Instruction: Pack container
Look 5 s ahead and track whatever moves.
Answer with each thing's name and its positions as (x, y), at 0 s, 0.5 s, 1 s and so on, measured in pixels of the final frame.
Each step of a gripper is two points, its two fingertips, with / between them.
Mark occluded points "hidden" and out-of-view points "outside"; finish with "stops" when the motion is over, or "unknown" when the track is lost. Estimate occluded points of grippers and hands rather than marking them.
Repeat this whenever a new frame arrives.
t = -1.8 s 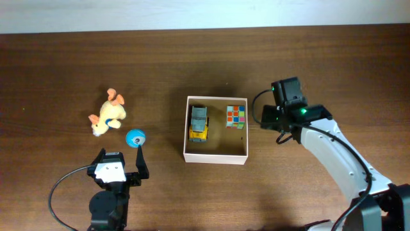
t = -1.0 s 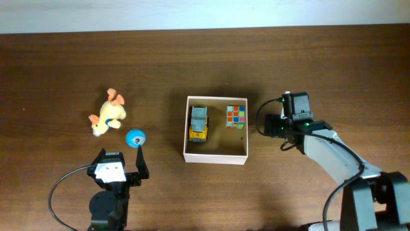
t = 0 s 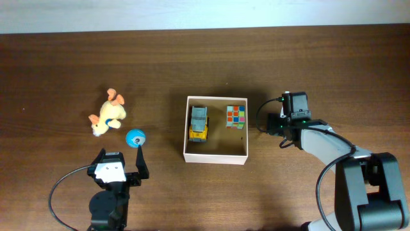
robot's right gripper: (271, 122)/(290, 124) (274, 122)/(289, 123) (276, 122)/(288, 123) (276, 122)/(288, 123) (276, 120)/(288, 121) (273, 102)/(286, 102) (231, 105)/(243, 102) (216, 113)/(228, 109) (211, 114)/(223, 111) (209, 113)/(221, 110) (207, 112)/(221, 108)

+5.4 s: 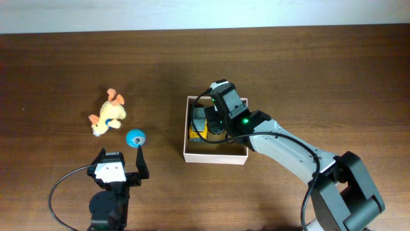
robot's left gripper: (105, 150)/(138, 147) (105, 150)/(138, 147) (105, 150)/(138, 147) (115, 144)/(148, 146) (106, 133)/(142, 135) (124, 121)/(156, 124) (114, 108)/(145, 104) (103, 99)/(133, 95) (103, 101)/(119, 99) (104, 104)/(112, 102) (107, 102)/(111, 102)
robot's right gripper: (207, 112)/(221, 108) (218, 90)/(237, 86) (288, 78)/(319, 90) (306, 82)/(337, 97) stops

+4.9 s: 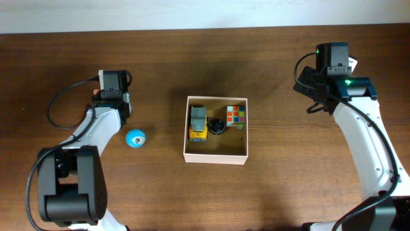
yellow plush duck: hidden hidden hidden (183, 90) (209, 112) hidden hidden hidden (225, 142) stops
robot's left gripper: (106, 103)/(110, 102) (115, 89)/(119, 89) (133, 72)/(137, 72) (171, 83)/(176, 84) (209, 112)/(213, 114) (225, 128)/(228, 131) (224, 130)/(231, 136) (222, 118)/(238, 129) (153, 105)/(180, 110) (119, 110)/(150, 111) (126, 127)/(154, 131)

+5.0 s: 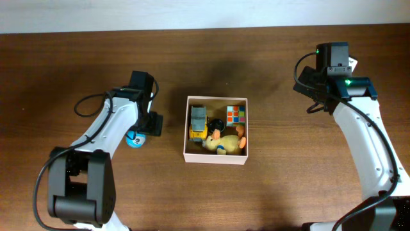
blue ball: (136, 138) (136, 138) (136, 138) (136, 139) (138, 136) (144, 122) (159, 107) (183, 120) (194, 130) (196, 133) (195, 138)
robot's left gripper: (126, 127)/(154, 131) (125, 136)/(152, 140) (125, 135)/(151, 138) (130, 138)/(147, 140) (131, 138)/(146, 140) (136, 125)/(152, 126) (154, 102)/(169, 103) (184, 117)/(199, 120) (195, 127)/(210, 133) (192, 128)/(206, 134) (191, 128)/(206, 134)

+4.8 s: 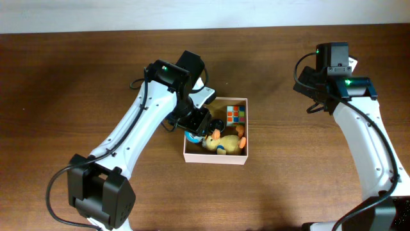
blue ball: (194, 133) (197, 146) stops
robot's left gripper: (191, 128)/(206, 134) (187, 126)/(210, 136) (184, 119)/(208, 129) (132, 95)/(161, 94) (109, 96)/(140, 91) (109, 96)/(140, 91) (99, 57)/(136, 52) (99, 125)/(133, 120) (105, 145)/(138, 141) (107, 150)/(139, 146) (106, 149)/(138, 145)

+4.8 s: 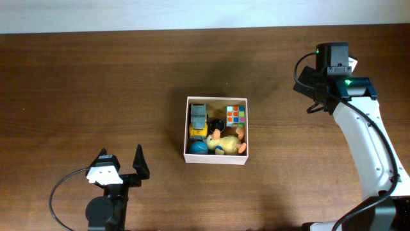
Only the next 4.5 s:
robot's right gripper: (306, 82)/(337, 97) (306, 82)/(337, 97) (309, 79)/(340, 95) (350, 89)/(387, 111) (313, 121)/(345, 131) (289, 139)/(319, 142) (286, 143)/(316, 144) stops

